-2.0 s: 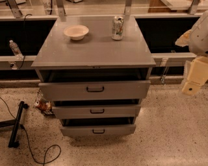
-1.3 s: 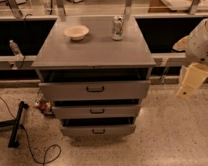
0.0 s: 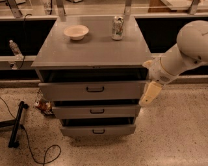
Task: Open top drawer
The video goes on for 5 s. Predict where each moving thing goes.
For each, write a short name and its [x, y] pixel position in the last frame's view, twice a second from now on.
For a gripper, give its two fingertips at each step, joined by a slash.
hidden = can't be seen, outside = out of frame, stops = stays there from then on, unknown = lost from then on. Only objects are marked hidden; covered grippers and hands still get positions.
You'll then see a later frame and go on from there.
grey top drawer: [95, 85] [95, 85] [95, 85] [95, 85] [95, 85] [95, 85] [95, 85] [95, 85] [94, 88] [94, 91] [94, 95]
robot gripper: [143, 65]/[142, 104] [140, 68]/[137, 107] [133, 73]/[132, 109] [130, 75]/[130, 110] [128, 74]/[128, 108] [125, 74]/[127, 107] [124, 74]/[125, 105] [123, 78]/[124, 100] [124, 84]/[125, 99] [126, 90]/[128, 101] [128, 97]/[131, 102]

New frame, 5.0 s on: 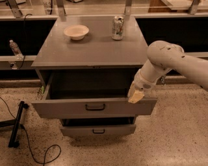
grey top drawer: [94, 95] [94, 95] [94, 93] [94, 90] stops
robot gripper: [128, 97]/[131, 102] [127, 98]/[130, 103] [126, 95]/[129, 99] [127, 90]/[130, 94] [128, 89]/[131, 92] [128, 87]/[130, 91] [128, 85]/[130, 87] [124, 84]/[126, 86] [122, 83]/[124, 85] [120, 83]/[122, 85] [119, 84]/[121, 87]

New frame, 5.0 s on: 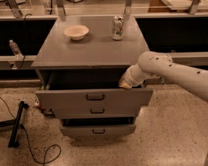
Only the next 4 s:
grey top drawer: [94, 89] [94, 92] [94, 95] [94, 99] [94, 103] stops
robot gripper: [119, 84]/[121, 87] [121, 89]/[123, 91] [123, 94]/[125, 96] [124, 100]/[127, 103] [126, 106]/[128, 109] [124, 106]/[126, 109] [123, 107]/[125, 109] [130, 94]/[132, 96] [144, 81]/[147, 83]

